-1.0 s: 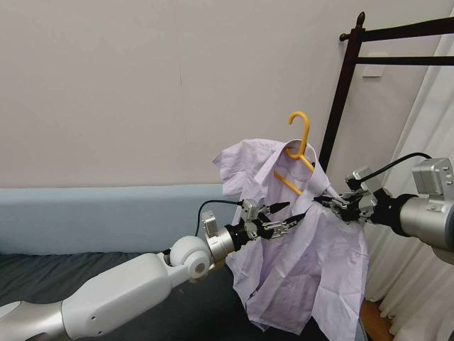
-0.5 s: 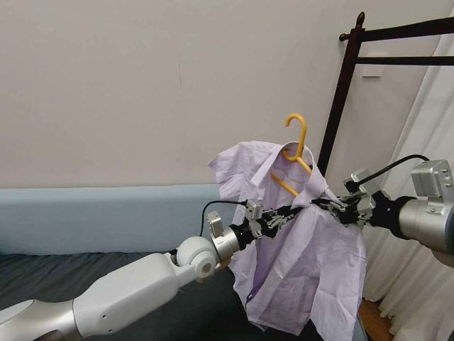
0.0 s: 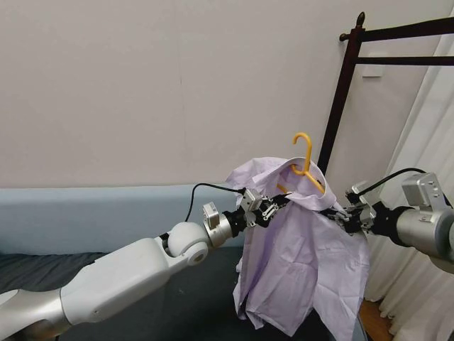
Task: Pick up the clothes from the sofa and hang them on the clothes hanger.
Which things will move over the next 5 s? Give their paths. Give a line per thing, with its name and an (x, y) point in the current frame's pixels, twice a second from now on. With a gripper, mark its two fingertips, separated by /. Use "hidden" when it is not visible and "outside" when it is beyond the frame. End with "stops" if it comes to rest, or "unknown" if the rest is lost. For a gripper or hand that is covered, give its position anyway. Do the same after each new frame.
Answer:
lavender shirt: (301, 247) (304, 246) (308, 246) (305, 242) (319, 228) (335, 195) (340, 177) (343, 170) (344, 171) (343, 171) (338, 173)
orange plastic hanger: (302, 184) (307, 182) (318, 178) (325, 175) (343, 154) (360, 117) (368, 99) (370, 86) (374, 90) (374, 92) (371, 94)
robot's left gripper: (290, 197)/(290, 197) (285, 201)/(285, 202) (254, 197)/(269, 208) (191, 217)/(219, 226) (177, 242)/(205, 248) (167, 243)/(195, 248) (154, 250)/(184, 253) (150, 247)/(180, 250) (146, 243)/(177, 246) (145, 247)/(176, 251) (147, 250)/(178, 255)
robot's right gripper: (325, 213)/(324, 213) (329, 209)/(328, 209) (337, 202)/(337, 202) (334, 199)/(334, 199) (354, 169)/(353, 169) (366, 136)/(366, 136) (377, 117)/(377, 117) (376, 101)/(376, 101) (378, 102)/(377, 102) (377, 109)/(376, 109) (374, 108)/(360, 108)

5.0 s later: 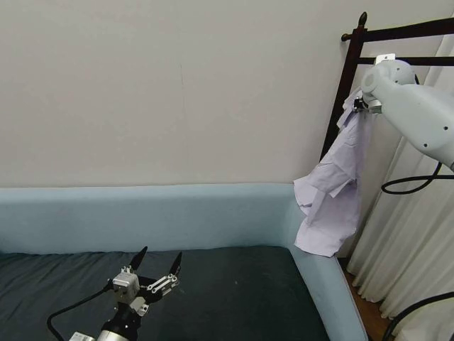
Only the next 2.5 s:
robot's left gripper: (147, 250)/(178, 255) (147, 252)/(179, 257) (142, 263)/(174, 264) (141, 278)/(174, 279) (137, 299)/(172, 299) (137, 296)/(172, 297)
robot's right gripper: (374, 108)/(360, 108) (370, 107)/(340, 107) (349, 143)/(320, 141) (374, 220)/(342, 222) (386, 285)/(348, 289) (387, 293)/(349, 296)

